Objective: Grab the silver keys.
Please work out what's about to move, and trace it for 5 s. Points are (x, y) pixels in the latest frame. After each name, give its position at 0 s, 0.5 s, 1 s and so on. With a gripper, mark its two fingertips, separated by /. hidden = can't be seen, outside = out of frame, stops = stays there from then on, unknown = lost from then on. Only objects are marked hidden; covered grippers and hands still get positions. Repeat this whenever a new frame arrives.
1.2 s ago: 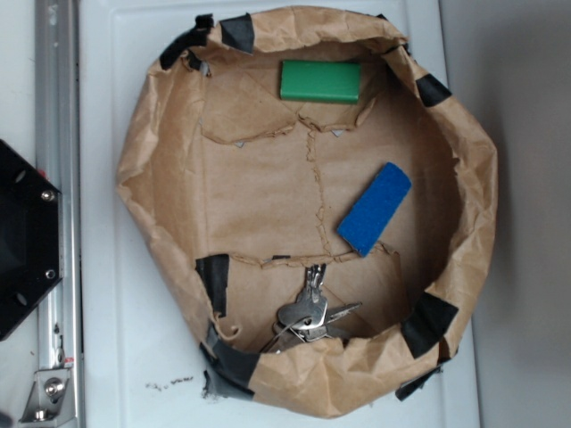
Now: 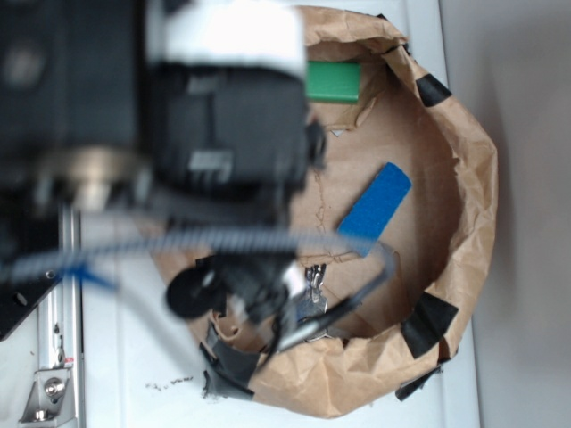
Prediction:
silver keys: (309, 315) (309, 315) (309, 315) (309, 315) (309, 315) (309, 315) (309, 315) (308, 317) (306, 321) (301, 330) (297, 337)
black robot gripper: (161, 183)/(259, 192) (209, 172)/(303, 199) (243, 187)/(326, 230) (238, 217)/(319, 263) (233, 247)/(312, 296) (231, 259)/(309, 309) (232, 263)/(309, 313) (236, 275)/(309, 322) (244, 297)/(310, 338) (257, 318)/(304, 347) (272, 331)/(299, 348)

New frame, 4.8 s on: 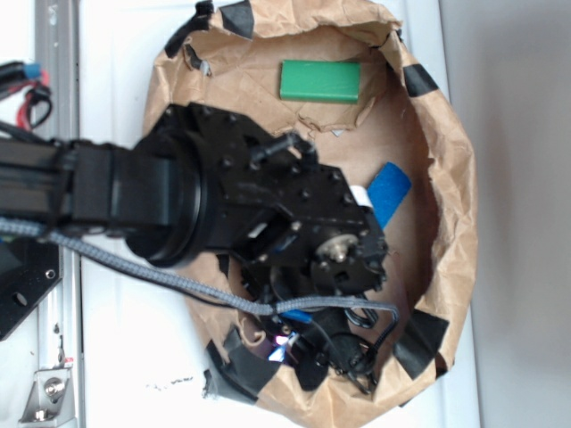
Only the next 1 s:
silver keys: (298, 335) (294, 340) (323, 243)
black robot gripper: (268, 331)/(298, 350) (277, 332)/(299, 346) (312, 227)/(346, 237)

